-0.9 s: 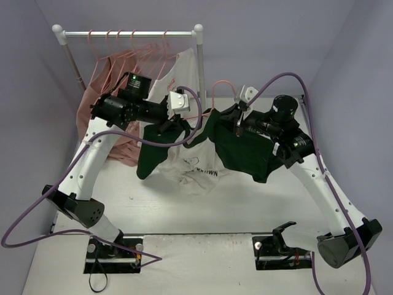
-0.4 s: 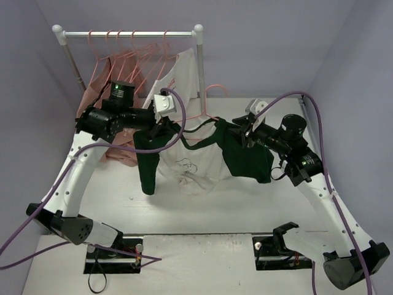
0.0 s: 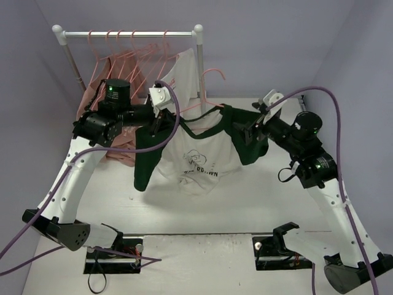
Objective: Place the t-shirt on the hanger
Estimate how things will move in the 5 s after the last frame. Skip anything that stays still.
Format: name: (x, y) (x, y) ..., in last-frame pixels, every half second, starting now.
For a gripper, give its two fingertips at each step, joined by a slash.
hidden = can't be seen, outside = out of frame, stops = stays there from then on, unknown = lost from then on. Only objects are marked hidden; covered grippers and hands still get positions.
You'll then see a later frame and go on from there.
white t-shirt with green sleeves: (198, 146) (195, 109) (189, 146) (192, 147) (184, 154) (174, 140) (174, 132) (177, 122) (167, 117) (171, 117) (178, 121)
pink plastic hanger: (204, 111) (192, 60) (197, 107) (197, 108) (190, 116) (167, 85) (163, 71) (164, 59) (148, 51) (158, 53) (167, 65)
white red-print shirt on hanger: (173, 95) (173, 95) (173, 95) (173, 95) (173, 95) (173, 95) (173, 95) hidden hidden (145, 101) (145, 101)
robot's left gripper: (179, 123)/(179, 123) (171, 92)/(171, 92) (172, 129)/(172, 129) (182, 135)/(182, 135) (168, 134)/(168, 134) (150, 113)/(150, 113) (141, 101)/(141, 101) (154, 82)/(154, 82) (123, 72)/(123, 72) (150, 75)/(150, 75) (159, 90)/(161, 91)
robot's right gripper: (234, 121)/(251, 105) (273, 80)/(309, 61) (246, 106)/(270, 93) (244, 114)/(266, 105) (249, 113)/(272, 104) (249, 112)/(273, 104) (249, 112)/(273, 104) (250, 113)/(274, 105) (249, 114)/(272, 106) (246, 115)/(270, 106) (250, 121)/(275, 112)

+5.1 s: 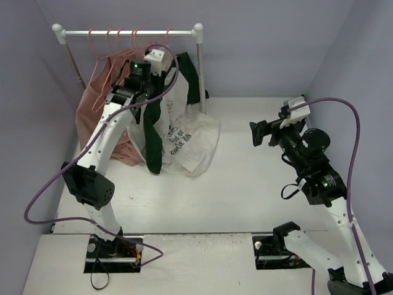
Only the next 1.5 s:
robot's left gripper: (153, 89)/(161, 91) (83, 95)/(109, 97) (67, 145)/(95, 145) (65, 147)/(93, 145)
robot's right gripper: (252, 122)/(277, 114) (277, 124)/(308, 120) (297, 124)/(327, 130) (291, 122)/(321, 128)

